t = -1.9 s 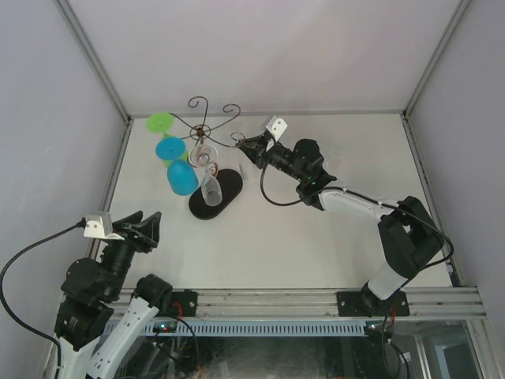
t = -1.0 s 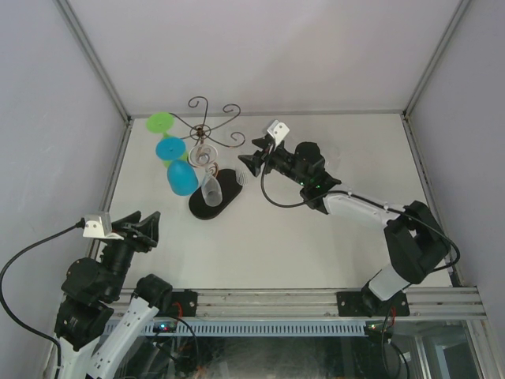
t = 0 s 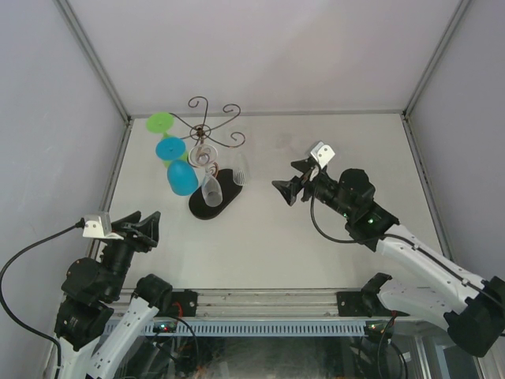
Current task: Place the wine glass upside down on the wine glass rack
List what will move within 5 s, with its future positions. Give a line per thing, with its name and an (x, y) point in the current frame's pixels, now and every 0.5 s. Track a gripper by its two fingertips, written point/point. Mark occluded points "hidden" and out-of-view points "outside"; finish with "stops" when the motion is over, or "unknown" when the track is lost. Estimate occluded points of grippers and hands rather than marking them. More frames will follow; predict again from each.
wire wine glass rack: (209, 161) (209, 161) (209, 161) (209, 161) (209, 161) (209, 161) (209, 161) (209, 161) (210, 161) (216, 159) (226, 154)
green wine glass: (166, 140) (166, 140) (166, 140) (166, 140) (166, 140) (166, 140) (166, 140) (166, 140) (169, 137) (182, 130) (202, 121)
blue wine glass: (178, 167) (178, 167) (178, 167) (178, 167) (178, 167) (178, 167) (178, 167) (178, 167) (176, 165) (181, 159) (192, 150)
ribbed clear flute: (239, 163) (239, 163) (238, 163) (240, 163) (241, 163) (241, 163) (239, 163) (239, 163) (238, 165) (241, 172) (245, 179)
robot's right gripper: (273, 181)/(290, 164) (294, 176)/(314, 166) (285, 147)/(302, 138) (228, 122)/(243, 110) (204, 121)/(216, 110) (196, 125)/(206, 116) (194, 128)/(204, 119) (195, 128)/(199, 124) (194, 129)/(197, 127) (204, 131)/(207, 129) (224, 128)/(227, 126)

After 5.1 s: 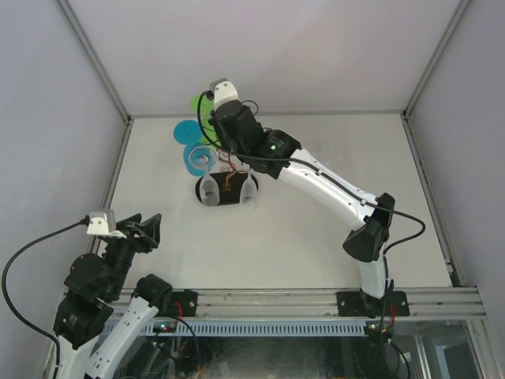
wire wine glass rack: (227, 153) (237, 151) (247, 151) (249, 152) (245, 152) stops
green wine glass: (205, 119) (222, 116) (234, 113) (237, 115) (226, 117) stops
blue wine glass: (193, 148) (203, 140) (214, 133) (215, 135) (204, 140) stops
smooth clear flute: (205, 175) (210, 168) (218, 159) (219, 163) (208, 167) (215, 161) stops
ribbed clear flute: (246, 180) (250, 180) (255, 178) (257, 181) (250, 180) (250, 174) stops
robot's right gripper: (226, 127)/(229, 126) (237, 123)/(240, 122) (248, 119)/(251, 119) (250, 121)/(253, 120) (235, 122)/(238, 121) (227, 115)/(235, 113) (229, 112)/(244, 106) (293, 125)/(315, 117) (333, 175)/(365, 171) (332, 211)/(362, 214) (321, 223)/(350, 227)

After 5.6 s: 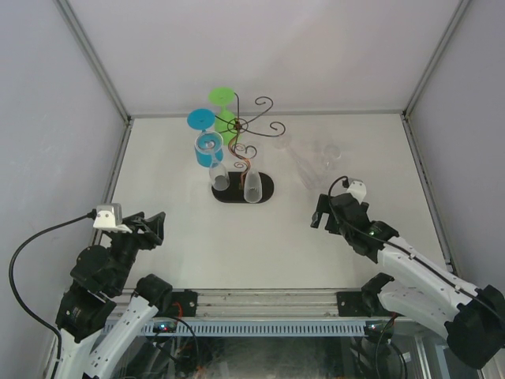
tall clear flute: (300, 163) (300, 163) (300, 163) (299, 163) (298, 163) (295, 165) (291, 167) (290, 168) (292, 167) (297, 164) (305, 160)
clear wine glass: (326, 161) (326, 161) (326, 161) (326, 161) (328, 160) (334, 159) (347, 155) (353, 159) (352, 167) (354, 168) (358, 159)
robot's right gripper: (315, 216)/(343, 222) (312, 204)/(339, 209) (314, 183)/(341, 188) (314, 167)/(341, 172) (315, 160)/(338, 163) (318, 160)/(338, 161) (331, 149)/(353, 151) (336, 156)/(360, 157) (335, 167)/(358, 166) (335, 167)/(358, 166) (344, 156)/(367, 158)

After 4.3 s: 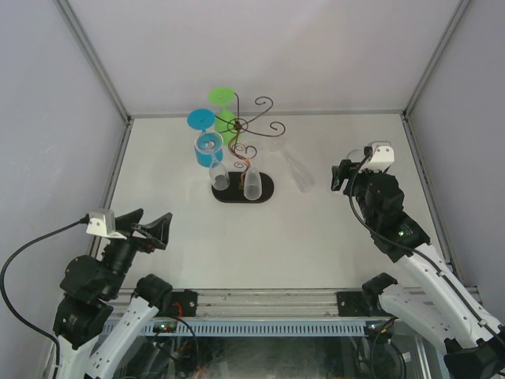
tall clear flute: (294, 166) (302, 162) (310, 158) (316, 156) (323, 153) (330, 151) stops
clear wine glass: (352, 171) (356, 163) (361, 154) (360, 149) (359, 144) (355, 144) stops
robot's right gripper: (335, 167)/(358, 166) (338, 163)/(362, 163) (350, 150)/(372, 154) (353, 138)/(373, 142) (349, 137)/(368, 140) (347, 138)/(366, 140) (346, 138)/(365, 140) (344, 140)/(366, 142) (345, 143)/(372, 146) (335, 158)/(362, 159) (331, 170)/(357, 168)

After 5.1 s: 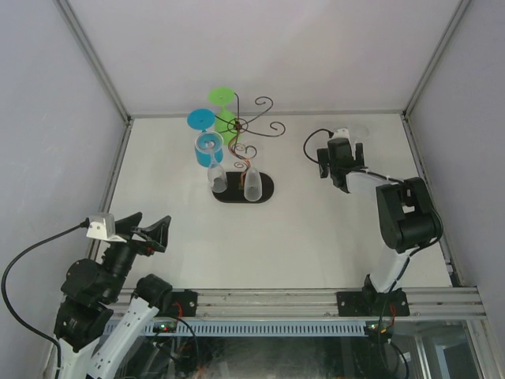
tall clear flute: (334, 150) (331, 151) (331, 151) (331, 151) (325, 153) (321, 160) (316, 166) (317, 165) (321, 177) (325, 179) (309, 187)
robot's left gripper: (141, 213)/(167, 216) (141, 213)/(167, 215) (141, 213)/(167, 215) (141, 213)/(167, 216) (141, 214)/(167, 216) (140, 215)/(166, 218) (140, 215)/(166, 218) (140, 215)/(166, 218) (141, 214)/(167, 219) (146, 207)/(171, 216) (160, 188)/(184, 203)
robot's right gripper: (329, 169)/(355, 165) (329, 166)/(352, 158) (331, 167)/(351, 159) (334, 166)/(347, 161) (325, 169)/(338, 163) (311, 180)/(324, 175) (307, 187)/(323, 181) (308, 183)/(321, 179) (310, 196)/(324, 193) (316, 194)/(330, 192) (297, 209)/(310, 199)

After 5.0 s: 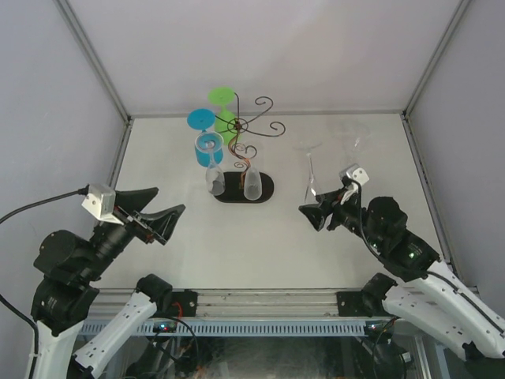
tall clear flute: (311, 186) (276, 196) (264, 199) (264, 199) (256, 197) (247, 193) (244, 189) (245, 187) (246, 182) stops
robot's left gripper: (158, 189)/(183, 204) (171, 183)/(192, 202) (197, 190)/(209, 215) (210, 182)/(217, 203) (219, 173)/(218, 188) (222, 178)/(221, 187) (223, 181)/(222, 186) (228, 187)/(228, 187) stops
robot's right gripper: (300, 206)/(313, 197) (272, 219)/(283, 202) (273, 204)/(283, 187) (265, 208)/(277, 190) (253, 206)/(265, 188) (249, 196)/(262, 178) (247, 186)/(259, 169) (248, 176)/(261, 160) (245, 183)/(263, 159) (242, 196)/(254, 177) (236, 185)/(242, 176)

